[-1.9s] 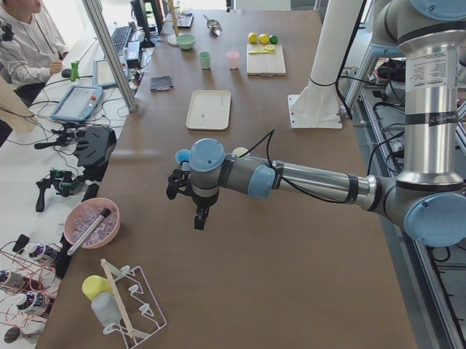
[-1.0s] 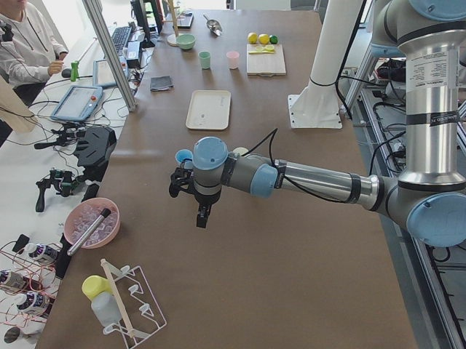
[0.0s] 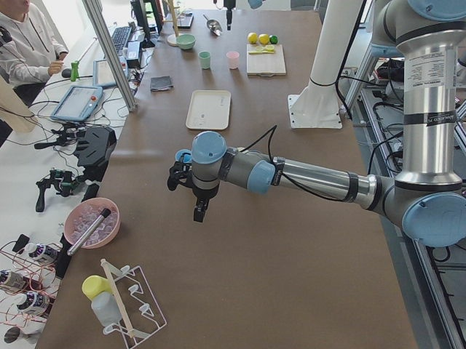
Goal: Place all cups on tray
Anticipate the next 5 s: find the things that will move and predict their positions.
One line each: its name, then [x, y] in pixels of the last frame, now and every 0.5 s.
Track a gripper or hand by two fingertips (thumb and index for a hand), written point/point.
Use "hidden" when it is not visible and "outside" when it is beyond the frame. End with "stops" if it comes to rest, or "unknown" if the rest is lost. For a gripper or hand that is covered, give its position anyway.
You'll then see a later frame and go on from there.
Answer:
pink cup: [233, 60] [233, 60] [233, 60] [232, 60] [231, 60] [225, 67] [217, 78] [215, 85] [214, 90] hidden hidden
pale yellow cup: [240, 158] [240, 158] hidden hidden hidden hidden [240, 158] [240, 158] [240, 158] [233, 145] [226, 132]
robot's left gripper: [200, 218]/[207, 195] [199, 218]/[206, 195] [198, 217]/[205, 194] [197, 216]/[203, 192] [197, 208]/[202, 185] [210, 182]/[213, 163] [225, 167]/[229, 150] [231, 164]/[235, 150] [235, 167]/[238, 156] [236, 158]/[236, 156] [222, 134]/[222, 133]
robot's right gripper: [228, 32]/[228, 27] [232, 47]/[231, 43] [230, 55]/[229, 50] [232, 59]/[231, 55] [233, 60]/[232, 59] [224, 65]/[224, 65] [216, 78]/[216, 78] [216, 83]/[216, 83] [211, 83]/[213, 79] [205, 66]/[208, 61] [201, 51]/[204, 47]

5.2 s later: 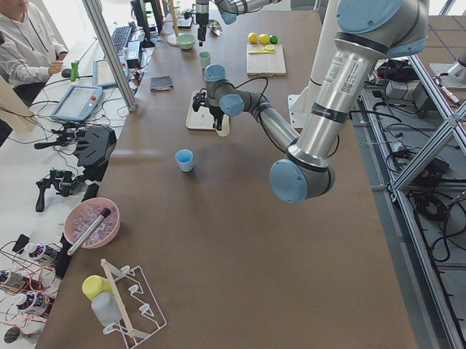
green cup: [205, 60] hidden hidden hidden hidden [200, 74] [200, 84] [199, 87] [199, 87] hidden hidden
blue cup: [185, 160] [185, 160] [185, 160] [185, 160] [185, 160] [185, 160] [185, 160] [185, 159] [186, 147] [190, 132] [194, 117]
pale yellow cup: [222, 126] [218, 122] [214, 118] [210, 116] stops
hand on the left: [60, 63]/[63, 67] [47, 45]/[49, 44] [34, 26]/[36, 22] [23, 12]/[26, 4] [24, 12]/[26, 4] [24, 12]/[26, 4] [24, 12]/[26, 4] [24, 12]/[26, 4] [24, 13]/[26, 6] [28, 15]/[31, 11] [32, 17]/[36, 15]
robot's left gripper: [214, 124]/[214, 123] [207, 115]/[207, 115] [207, 117]/[208, 111] [198, 118]/[202, 104] [180, 144]/[187, 129] [176, 164]/[183, 148] [178, 169]/[184, 154] [181, 167]/[185, 159] [180, 144]/[180, 144] [189, 118]/[189, 117] [193, 113]/[193, 113]
robot's right gripper: [202, 49]/[204, 44] [205, 55]/[207, 48] [206, 59]/[208, 52] [207, 60]/[207, 59] [202, 62]/[202, 62] [200, 73]/[200, 73] [201, 81]/[201, 81] [198, 79]/[200, 74] [196, 69]/[198, 63] [196, 58]/[198, 52] [201, 51]/[202, 46]

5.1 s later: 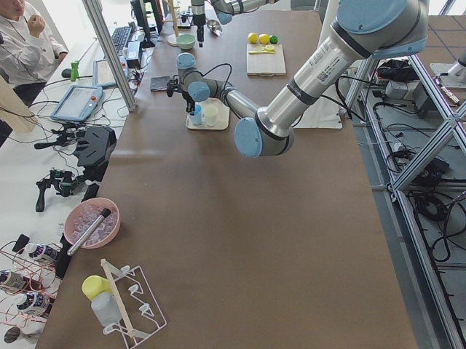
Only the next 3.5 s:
hand on the left: [33, 17]/[37, 16] [46, 27]/[51, 26] [61, 39]/[65, 40] [72, 52]/[76, 56] stops
robot's left gripper: [193, 114]/[193, 113] [182, 127]/[186, 114] [172, 161]/[180, 145] [167, 199]/[179, 180] [179, 214]/[190, 193] [196, 228]/[206, 206] [201, 236]/[211, 214] [199, 235]/[209, 213]
robot's right gripper: [201, 51]/[202, 46] [204, 48]/[206, 42] [211, 34]/[211, 29] [216, 22]/[216, 17] stops

